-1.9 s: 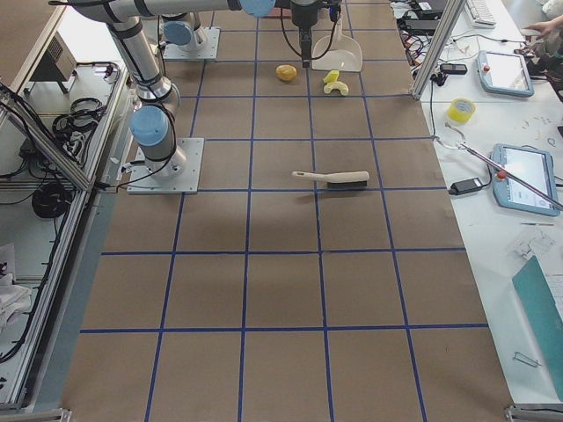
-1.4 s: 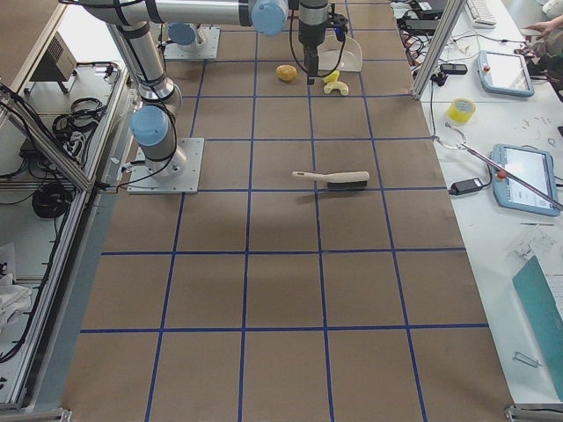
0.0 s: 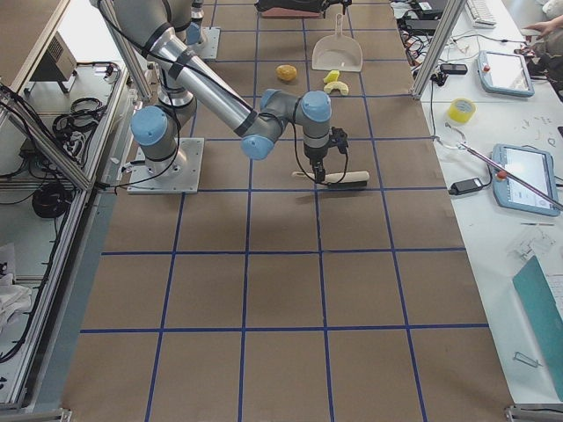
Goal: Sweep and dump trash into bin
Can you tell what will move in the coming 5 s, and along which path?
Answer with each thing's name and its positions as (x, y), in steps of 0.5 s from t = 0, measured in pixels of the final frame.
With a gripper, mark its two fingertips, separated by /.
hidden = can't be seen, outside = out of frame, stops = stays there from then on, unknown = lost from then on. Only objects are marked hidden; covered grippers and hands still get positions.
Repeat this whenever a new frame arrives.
cream hand brush with black bristles: (337, 179) (337, 179) (337, 179) (337, 177) (338, 167) (337, 143) (336, 120) (327, 106) (319, 95) (317, 88) (320, 78)
robot's left gripper: (342, 17)/(324, 19) (345, 25)/(328, 25) (346, 27)/(328, 28) (347, 28)/(330, 30) (343, 28)/(333, 30) (342, 28)/(335, 29) stops
robot's right gripper: (313, 165)/(318, 183) (310, 171)/(315, 189) (309, 174)/(313, 187) (311, 176)/(313, 183) (313, 174)/(315, 180) (317, 153)/(318, 158) (311, 117)/(311, 122) (301, 95)/(300, 100) (296, 87)/(295, 92) (295, 82)/(295, 86) (299, 71)/(298, 76)

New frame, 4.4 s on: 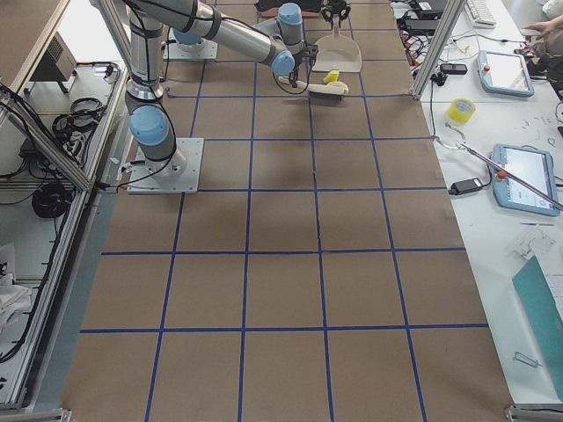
cream hand brush with black bristles: (317, 89) (320, 79) (321, 70) (322, 60) (322, 52) (325, 60) (328, 66) (329, 70) (331, 70) (332, 68) (331, 62)
beige dustpan: (337, 52) (337, 52) (337, 52) (336, 52) (335, 51) (324, 47) (315, 44) (317, 44) (321, 46) (327, 49) (328, 50)
yellow sponge piece: (332, 76) (332, 70) hidden hidden hidden hidden (313, 43) hidden hidden (323, 49) hidden
pale yellow curved peel: (337, 87) (340, 81) (342, 75) (342, 71) (342, 66) (331, 63) (322, 60) (324, 60) (327, 60) (331, 60) (334, 65)
robot's left gripper: (338, 29)/(332, 29) (338, 29)/(332, 30) (338, 29)/(332, 30) (338, 29)/(332, 30) (338, 29)/(332, 29) (334, 22)/(328, 23) (316, 17)/(310, 18) (313, 17)/(307, 18) (319, 21)/(313, 22) (324, 25)/(317, 26) (328, 29)/(321, 29)
robot's right gripper: (295, 82)/(294, 87) (299, 73)/(298, 77) (300, 58)/(298, 62) (301, 43)/(299, 47) (301, 40)/(299, 44) (306, 47)/(305, 51) (305, 60)/(305, 65) (307, 65)/(307, 70) (310, 68)/(311, 72) (311, 63)/(311, 67) (310, 49)/(309, 54)

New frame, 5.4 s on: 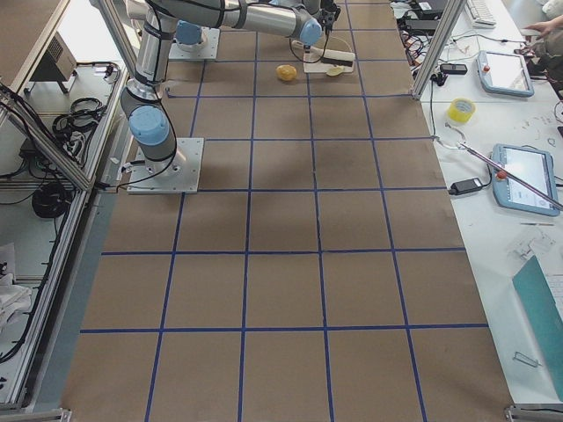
cream hand brush with black bristles: (330, 56) (329, 68) (329, 74) (328, 66) (327, 59) (327, 63) (327, 71) (327, 67) (326, 63) (314, 66) (295, 71)
beige dustpan: (329, 52) (330, 52) (330, 53) (329, 53) (329, 53) (329, 53) (329, 52) (328, 51) (328, 49) (316, 49) (299, 51)
yellow sponge piece: hidden hidden (325, 55) (325, 55) hidden hidden (326, 55) (323, 52) (321, 49) (310, 48) (294, 49)
pale yellow curved peel: (336, 69) (337, 67) (337, 66) (336, 69) (336, 70) (336, 68) (337, 62) (335, 57) (333, 51) (322, 51) (305, 53)
robot's left gripper: (329, 30)/(322, 31) (329, 31)/(323, 31) (329, 31)/(322, 32) (329, 31)/(322, 32) (329, 31)/(322, 32) (329, 31)/(322, 32) (329, 31)/(322, 32) (329, 31)/(322, 32) (329, 29)/(323, 29) (320, 22)/(314, 23) (298, 25)/(291, 25)
robot's right gripper: (308, 48)/(307, 53) (306, 60)/(306, 64) (308, 69)/(308, 73) (305, 59)/(304, 63) (304, 46)/(303, 51) (308, 55)/(307, 60) (306, 63)/(305, 68) (303, 53)/(302, 58) (304, 52)/(303, 57) (291, 55)/(290, 60) (266, 68)/(264, 72)

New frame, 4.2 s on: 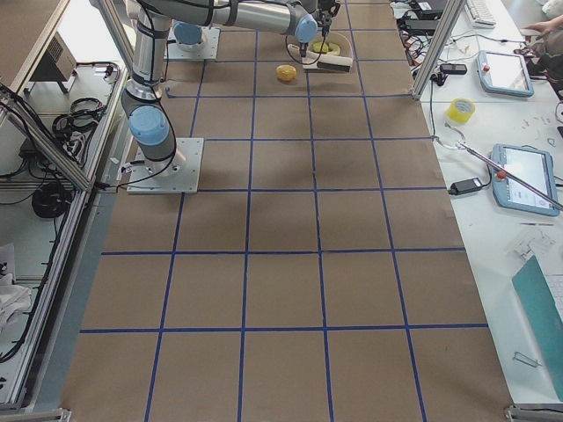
cream hand brush with black bristles: (326, 62) (307, 68) (288, 73) (277, 74) (274, 70) (277, 67) (281, 64) (285, 62) (305, 72) (330, 107) (348, 138)
beige dustpan: (327, 48) (310, 50) (293, 51) (285, 52) (286, 53) (288, 51) (291, 50) (294, 48) (304, 33) hidden hidden
yellow sponge piece: (320, 47) (304, 48) (289, 49) (281, 50) (281, 51) (283, 50) (285, 49) (288, 48) (294, 37) hidden hidden
pale yellow curved peel: (333, 49) (316, 51) (299, 53) (292, 55) (292, 54) (295, 53) (297, 51) (299, 50) hidden hidden hidden
orange potato-like lump: (286, 73) (286, 73) (287, 72) (289, 70) (293, 66) (297, 64) (301, 61) (305, 57) (316, 40) hidden hidden
robot's left gripper: (329, 26)/(322, 26) (312, 23)/(306, 23) (294, 27)/(287, 27) (291, 29)/(284, 29) (291, 30)/(284, 30) (294, 27)/(287, 28) (296, 26)/(289, 27) (297, 26)/(291, 27) (303, 15)/(297, 16) outside outside
robot's right gripper: (303, 52)/(303, 57) (280, 60)/(280, 65) (261, 67)/(260, 72) (255, 67)/(254, 71) (253, 63)/(252, 67) (254, 50)/(252, 54) (258, 49)/(256, 54) (265, 54)/(264, 59) (281, 67)/(281, 71) (308, 95)/(309, 99) (322, 142)/(323, 147)

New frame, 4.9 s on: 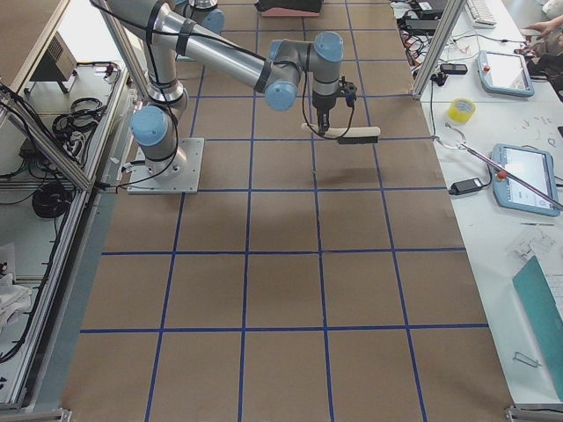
cream hand brush with black bristles: (348, 134) (346, 150) (343, 167) (341, 179) (341, 178) (341, 177) (340, 174) stops
robot's left gripper: outside outside outside outside outside outside outside outside outside outside (351, 11)/(344, 12)
robot's right gripper: (321, 129)/(321, 134) (320, 168)/(320, 174) (318, 173)/(319, 179) (314, 174)/(314, 179) (314, 173)/(314, 179) (314, 172)/(314, 178) (315, 166)/(315, 172) (314, 167)/(314, 173) (315, 161)/(315, 177) (326, 153)/(327, 173) (327, 128)/(329, 148)

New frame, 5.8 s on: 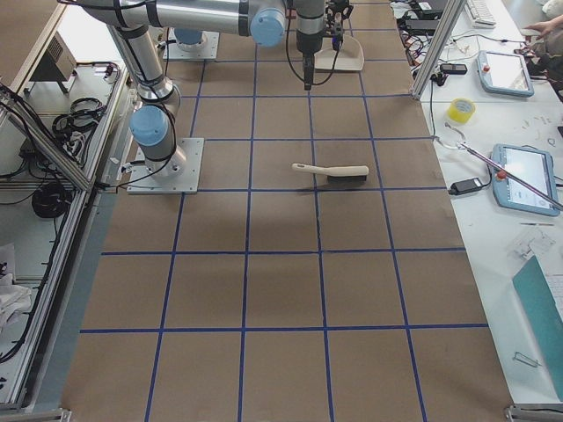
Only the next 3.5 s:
robot's left gripper: (340, 28)/(334, 29) (345, 23)/(327, 26) (331, 0)/(313, 7) outside outside stops
robot's right gripper: (308, 72)/(308, 89) (303, 48)/(304, 65) (296, 42)/(296, 59) (297, 44)/(298, 61) (297, 46)/(297, 63) (295, 48)/(296, 65) stops

